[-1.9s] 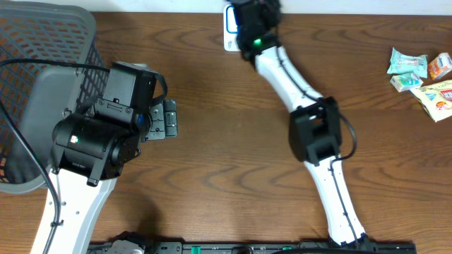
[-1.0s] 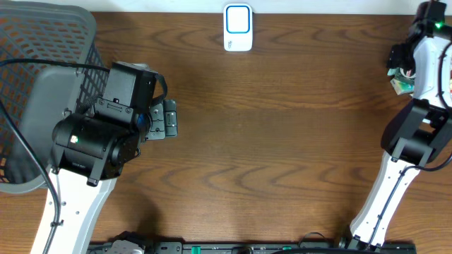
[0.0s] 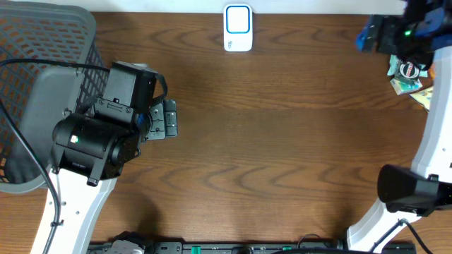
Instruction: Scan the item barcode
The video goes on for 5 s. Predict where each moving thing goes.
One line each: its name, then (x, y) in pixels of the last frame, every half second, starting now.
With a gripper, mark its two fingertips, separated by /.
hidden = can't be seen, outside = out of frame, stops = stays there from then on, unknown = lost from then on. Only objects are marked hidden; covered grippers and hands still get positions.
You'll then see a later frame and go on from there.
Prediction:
robot's right gripper: (356, 41)/(396, 50) (344, 63)/(391, 63) (338, 94)/(387, 88) (341, 147)/(389, 137) (333, 192)/(376, 184) (335, 187)/(379, 180) (324, 163)/(366, 154) (317, 148)/(357, 138) (316, 146)/(355, 138) (321, 144)/(360, 140) (330, 143)/(368, 144)

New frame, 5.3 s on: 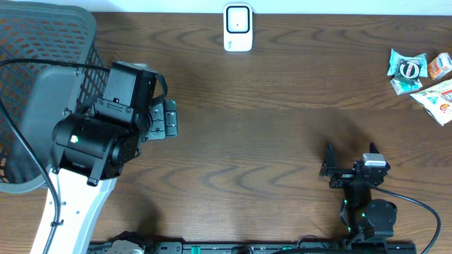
robot's left gripper: (121, 113)/(166, 112) (121, 113)/(166, 112) (121, 113)/(166, 112) (121, 113)/(166, 112) (128, 114)/(172, 116) (135, 127)/(173, 138) (137, 140)/(174, 151) (131, 140)/(167, 145) (126, 144)/(160, 144) stops

